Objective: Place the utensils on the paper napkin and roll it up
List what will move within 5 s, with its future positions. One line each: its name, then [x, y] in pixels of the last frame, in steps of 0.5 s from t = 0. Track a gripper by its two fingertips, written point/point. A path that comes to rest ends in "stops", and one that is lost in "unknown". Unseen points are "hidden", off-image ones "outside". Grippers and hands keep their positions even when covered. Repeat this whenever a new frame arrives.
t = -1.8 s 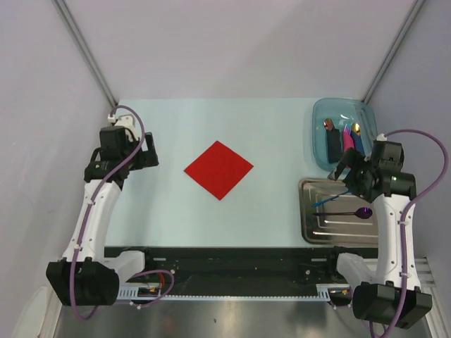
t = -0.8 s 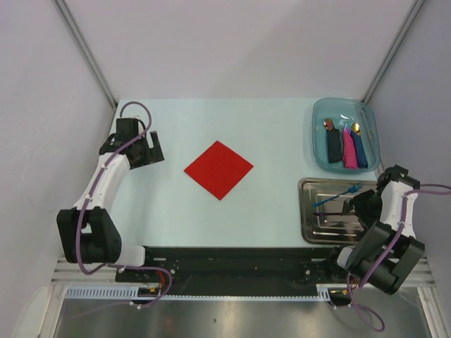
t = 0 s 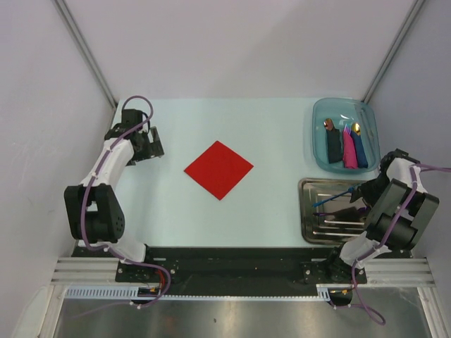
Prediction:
purple spoon: [345, 213] [345, 213] [345, 215] [348, 196] [285, 146] [230, 140] [225, 151] [221, 160] stops
robot's left gripper: [136, 163]/[158, 156] [135, 164]/[158, 158] [135, 165]/[158, 158] [135, 161]/[158, 155] [137, 147]/[160, 144] [149, 153]/[170, 151] [153, 159]/[173, 156] [155, 162]/[174, 157] stops
robot's right gripper: [353, 203]/[362, 217] [344, 212]/[353, 224] [345, 216]/[345, 216] [354, 196]/[354, 196] [284, 141]/[284, 141] [231, 140]/[231, 140] [220, 154]/[220, 154] [223, 159]/[223, 159] stops

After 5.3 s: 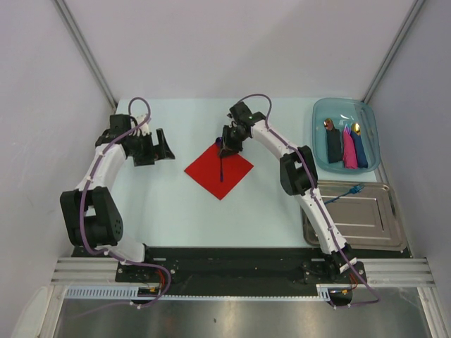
blue fork: [340, 196] [340, 196] [340, 196] [340, 197] [340, 197] [350, 191] [294, 140] [235, 134] [221, 147] [222, 151] [224, 153]
robot's left gripper: [155, 162]/[173, 157] [154, 145]/[174, 142] [148, 143]/[170, 140] [143, 147]/[165, 143] [142, 152]/[164, 148] [142, 149]/[164, 144] [143, 146]/[165, 142] [143, 150]/[165, 146] [143, 153]/[165, 149] [144, 156]/[166, 152] [146, 157]/[167, 152]
robot's right gripper: [220, 156]/[223, 157] [255, 122]/[267, 128] [345, 176]/[355, 187] [336, 193]/[342, 199] [340, 196]/[341, 196] [354, 190]/[354, 190] [297, 137]/[297, 137] [234, 128]/[234, 128] [222, 145]/[222, 145] [223, 150]/[223, 150] [225, 151]/[225, 151]

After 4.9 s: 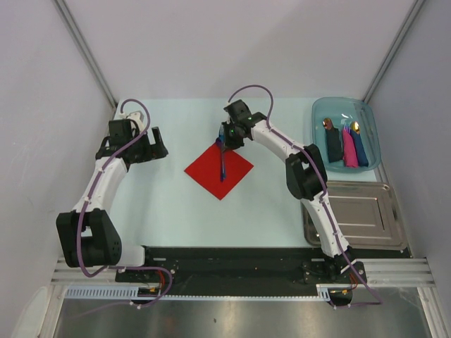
robot's left gripper: [145, 157]/[166, 152] [146, 158]/[167, 153] [146, 158]/[167, 153] [146, 158]/[167, 153] [155, 142]/[175, 146] [203, 179]/[208, 192] [219, 196]/[219, 205] [222, 195]/[222, 196] [224, 192]/[224, 192] [227, 172]/[227, 172] [227, 167]/[227, 167]
robot's right gripper: [224, 151]/[224, 151] [226, 154]/[226, 154] [226, 155]/[226, 155] [224, 155]/[227, 156] [224, 139]/[235, 142] [242, 160]/[247, 161] [243, 162]/[247, 162] [247, 161]/[251, 161] [247, 161]/[251, 161] [246, 161]/[250, 162] [242, 164]/[247, 165]

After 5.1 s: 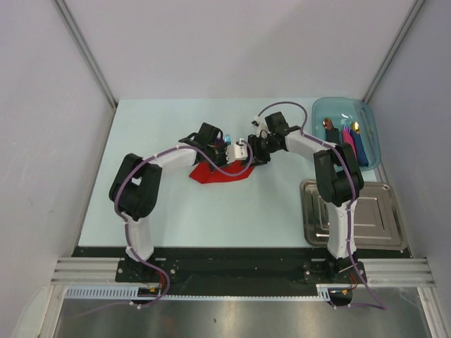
robot's left gripper: [227, 167]/[227, 167] [225, 169]/[225, 170] [216, 160]/[220, 164] [221, 175]/[222, 175] [220, 178]/[221, 178] stops
robot's right gripper: [242, 166]/[246, 167] [232, 170]/[236, 171] [235, 176]/[236, 177] [236, 176]/[237, 176] [237, 173]/[239, 173] [236, 147]/[236, 147] [234, 156]/[234, 156] [231, 156]/[232, 156] [230, 156]/[233, 156] [229, 156]/[233, 156] [238, 152]/[247, 153]

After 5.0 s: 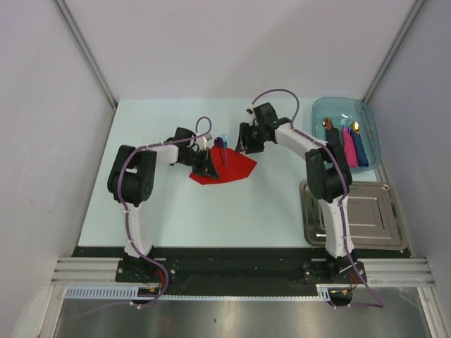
red paper napkin: [223, 165] [222, 165] [221, 165] [219, 166] [215, 166] stops
robot's right gripper: [236, 152]/[245, 153] [245, 161]/[258, 163] [238, 166]/[245, 170] [239, 166]/[241, 167] [229, 162]/[229, 162] [223, 168]/[223, 168] [220, 172]/[220, 172] [220, 173]/[220, 173] [220, 173]/[220, 173] [218, 171]/[218, 171] [215, 173]/[215, 173]

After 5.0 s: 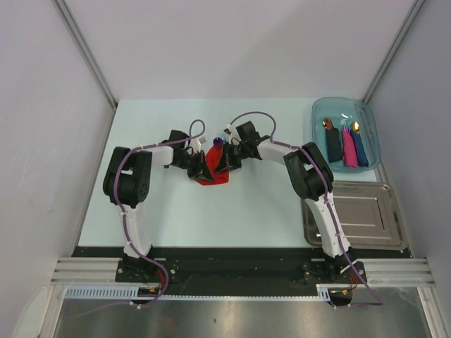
robot's left gripper: [214, 180]/[214, 180] [202, 166]/[203, 166] [213, 156]/[215, 155] [213, 167]/[213, 167] [213, 167]/[213, 167] [212, 167]/[212, 167] [208, 167]/[208, 167] [207, 168]/[207, 168] [207, 168]/[207, 168] [212, 170]/[212, 170] [211, 172]/[211, 172]
robot's right gripper: [215, 173]/[215, 173] [213, 173]/[215, 174] [209, 172]/[215, 173] [210, 171]/[215, 172] [220, 162]/[220, 162] [221, 178]/[221, 178] [220, 179]/[221, 179] [214, 163]/[216, 163] [216, 167]/[217, 167] [216, 167]/[217, 167] [217, 172]/[218, 172]

